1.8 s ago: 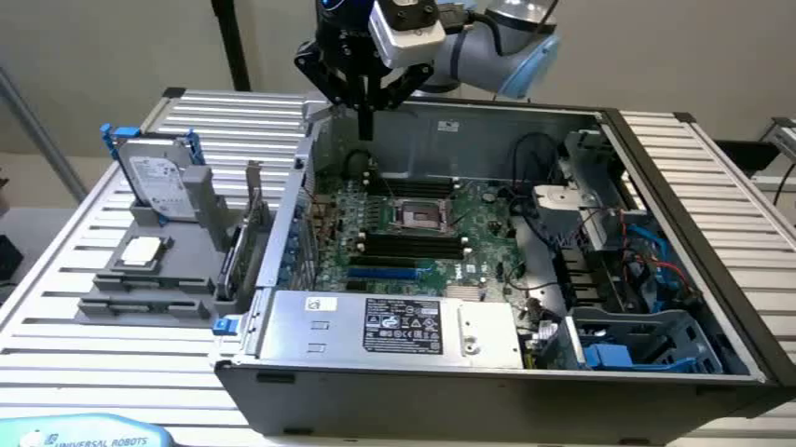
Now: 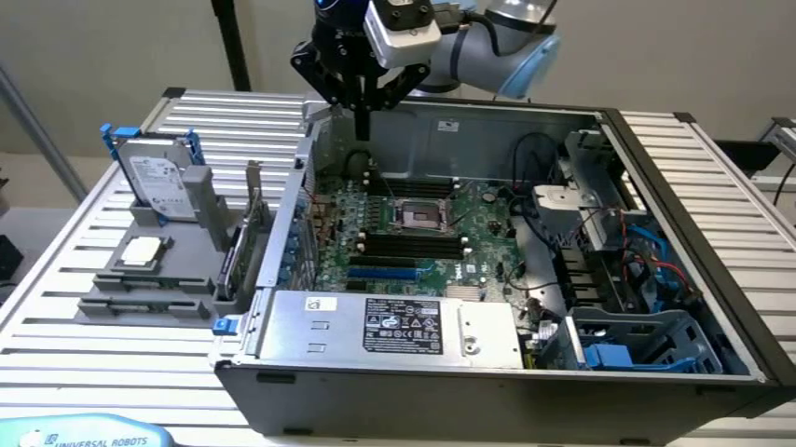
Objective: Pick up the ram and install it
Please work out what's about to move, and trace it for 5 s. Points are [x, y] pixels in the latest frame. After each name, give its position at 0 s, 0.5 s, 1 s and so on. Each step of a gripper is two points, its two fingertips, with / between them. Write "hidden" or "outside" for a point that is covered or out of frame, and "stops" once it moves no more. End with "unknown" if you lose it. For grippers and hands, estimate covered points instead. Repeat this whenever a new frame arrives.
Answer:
gripper: [362, 134]/[362, 134] [343, 136]/[343, 136] [321, 139]/[321, 139] [299, 142]/[298, 142] [276, 145]/[275, 145] [254, 148]/[253, 148] [232, 151]/[231, 150] [210, 153]/[209, 153] [187, 156]/[186, 156] [165, 160]/[164, 160] [141, 165]/[141, 164]

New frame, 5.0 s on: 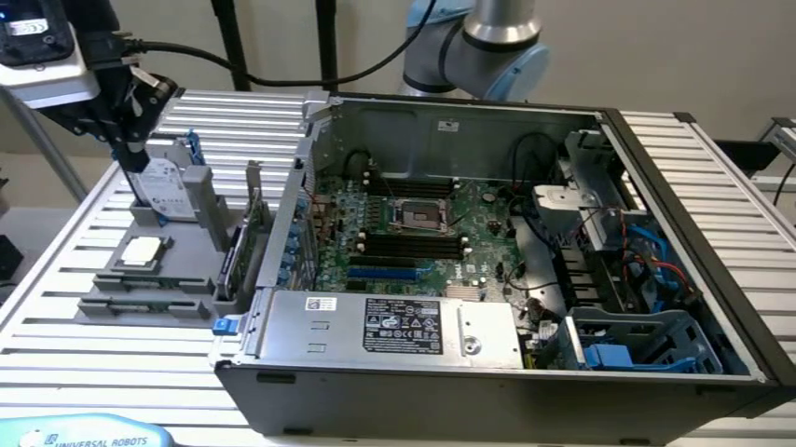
gripper: [141, 165]/[141, 164] [120, 171]/[119, 171] [102, 177]/[102, 177] [97, 183]/[97, 183] [97, 186]/[97, 186] [96, 192]/[96, 192] stops

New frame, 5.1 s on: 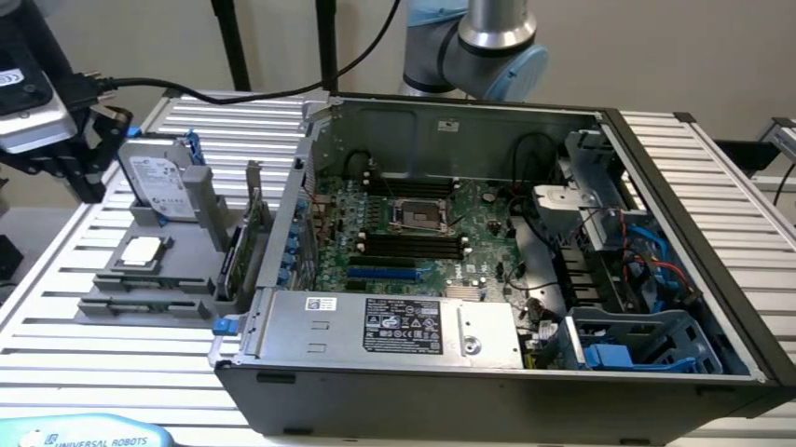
gripper: [96, 196]/[95, 196] [96, 197]/[95, 197] [96, 199]/[96, 200] [97, 202]/[96, 202] [97, 204]/[96, 204] [97, 207]/[97, 207] [98, 209]/[97, 209] [99, 211]/[98, 212] [99, 214]/[99, 214] stops

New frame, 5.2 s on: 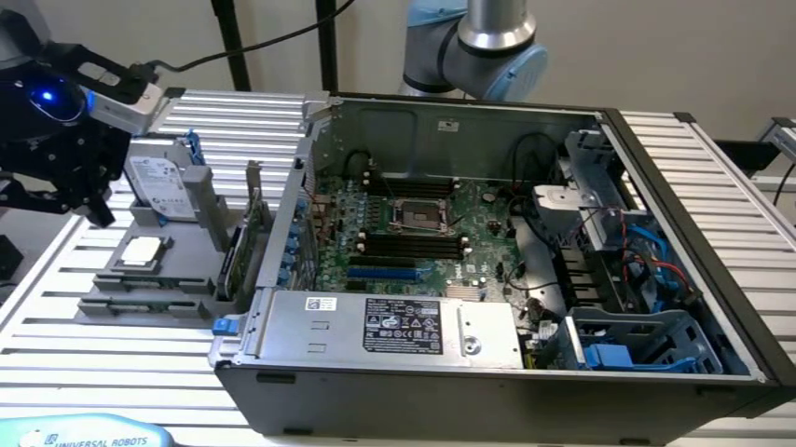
gripper: [102, 220]/[102, 220] [103, 222]/[103, 223] [105, 225]/[105, 225] [107, 227]/[107, 227] [109, 229]/[109, 229] [114, 232]/[113, 232] [118, 236]/[118, 236] [125, 237]/[119, 247] [130, 239]/[119, 258] [132, 246]/[122, 266] [134, 253]/[124, 273]

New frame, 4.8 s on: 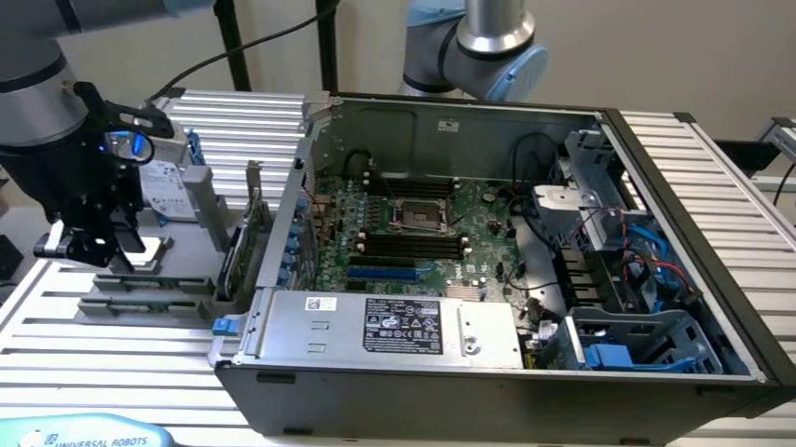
gripper: [134, 251]/[123, 270] [136, 258]/[125, 277] [138, 265]/[127, 284] [140, 271]/[130, 291] [142, 278]/[132, 297] [144, 284]/[134, 303] [147, 288]/[138, 308] [150, 292]/[141, 311] stops

